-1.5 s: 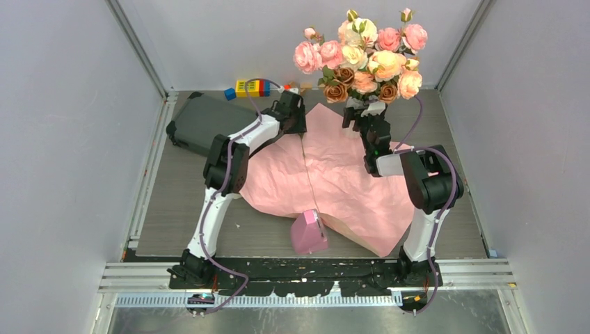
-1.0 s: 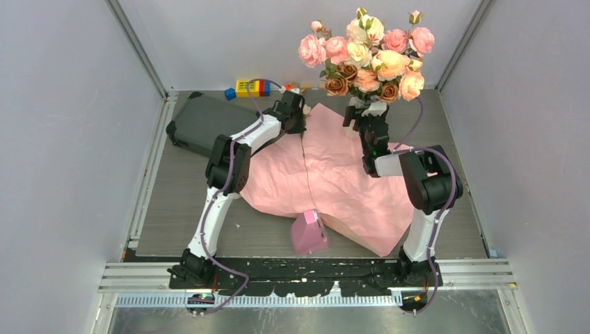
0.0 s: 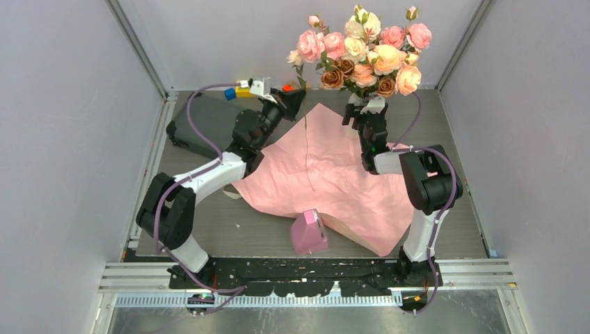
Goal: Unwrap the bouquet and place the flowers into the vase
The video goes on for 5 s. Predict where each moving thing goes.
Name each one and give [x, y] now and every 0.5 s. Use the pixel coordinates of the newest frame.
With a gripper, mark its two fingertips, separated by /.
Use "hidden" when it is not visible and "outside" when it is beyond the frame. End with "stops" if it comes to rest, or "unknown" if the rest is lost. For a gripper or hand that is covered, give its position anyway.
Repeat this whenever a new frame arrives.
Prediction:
cream long-stemmed rose: [303, 115] [312, 96] [321, 76] [339, 67] [352, 59] [359, 52] [360, 50] [360, 52] [358, 56] stops
white vase with rose bouquet: [363, 66] [363, 66] [363, 65] [363, 65] [363, 65] [363, 66] [363, 66] [363, 65] [362, 62] [362, 58] [364, 55]
robot's left gripper: [304, 90]/[305, 90] [311, 90]/[312, 90] [325, 71]/[326, 72] [352, 53]/[352, 54] [363, 44]/[364, 45] [365, 37]/[366, 38] [363, 32]/[364, 33] [363, 38]/[364, 39] [363, 43]/[363, 44] [359, 42]/[360, 43] [358, 45]/[359, 46]

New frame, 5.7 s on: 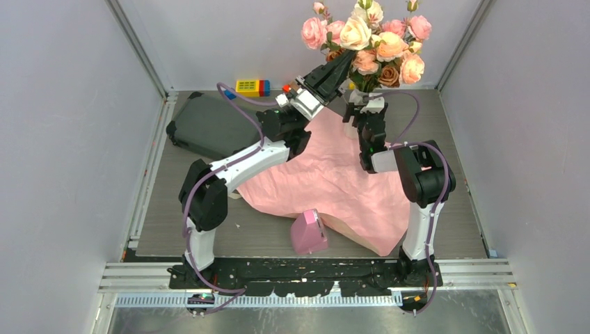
cream long-stemmed rose: [353, 58] [351, 59] [349, 61] [347, 62] [348, 62] [341, 63] [326, 68] [322, 77] [328, 81] [328, 106] [327, 117]
robot's left gripper: [355, 44]/[356, 45] [354, 46]/[354, 47] [351, 46]/[352, 47] [349, 46]/[350, 46] [349, 47]/[350, 48] [342, 51]/[343, 52] [324, 67]/[325, 68] [316, 86]/[317, 87] [333, 72]/[334, 73] [332, 93]/[333, 94] [334, 101]/[335, 101]
robot's right gripper: [350, 104]/[372, 104] [349, 104]/[371, 104] [349, 106]/[371, 105] [347, 117]/[370, 115] [346, 118]/[370, 117] [348, 121]/[373, 120] [356, 124]/[383, 126] [354, 137]/[378, 140] [353, 133]/[377, 134] [341, 135]/[352, 126] [325, 141]/[329, 132]

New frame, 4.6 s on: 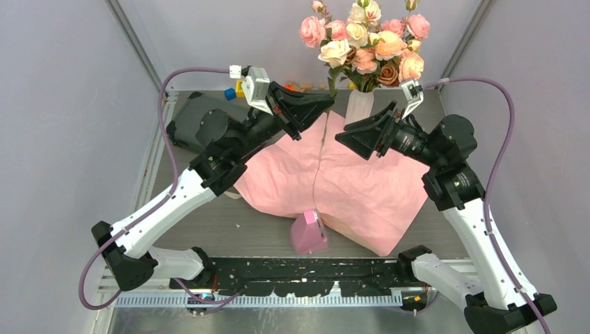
cream long-stemmed rose: [327, 115] [327, 118] [327, 120] [328, 120] [358, 94] [374, 77] [389, 70] [377, 83] [379, 85] [366, 88] [364, 92]
robot's left gripper: [333, 97]/[333, 98] [335, 101]/[336, 102] [336, 100]/[337, 101] [335, 98]/[337, 101] [304, 100]/[325, 122] [258, 124]/[284, 135] [242, 143]/[267, 148] [236, 143]/[261, 146] [232, 142]/[257, 144] stops
robot's right gripper: [337, 135]/[344, 126] [322, 144]/[326, 136] [319, 143]/[321, 137] [316, 137]/[316, 137] [335, 107]/[335, 107] [360, 81]/[360, 81] [378, 69]/[378, 69] [375, 70]/[375, 70] [375, 66]/[375, 66] [371, 71]/[371, 71] [370, 74]/[370, 74]

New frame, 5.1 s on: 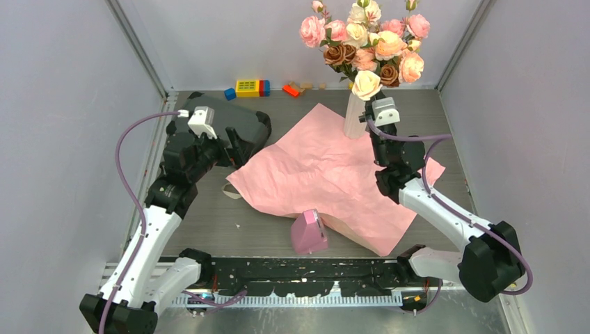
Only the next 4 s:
cream long-stemmed rose: [365, 92] [367, 87] [365, 84] [362, 81] [351, 100] [354, 113] [334, 131] [331, 136] [329, 142]
robot's left gripper: [229, 142]/[254, 143] [229, 144]/[254, 145] [229, 146]/[254, 146] [228, 146]/[253, 147] [228, 147]/[253, 148] [228, 147]/[252, 148] [227, 148]/[251, 149] [220, 153]/[245, 152] [180, 154]/[212, 150]
robot's right gripper: [370, 75]/[370, 75] [369, 80]/[369, 80] [369, 83]/[369, 83] [366, 86]/[366, 86] [362, 89]/[368, 88] [360, 100]/[381, 97] [366, 126]/[393, 123] [373, 133]/[403, 135] [396, 129]/[428, 138]

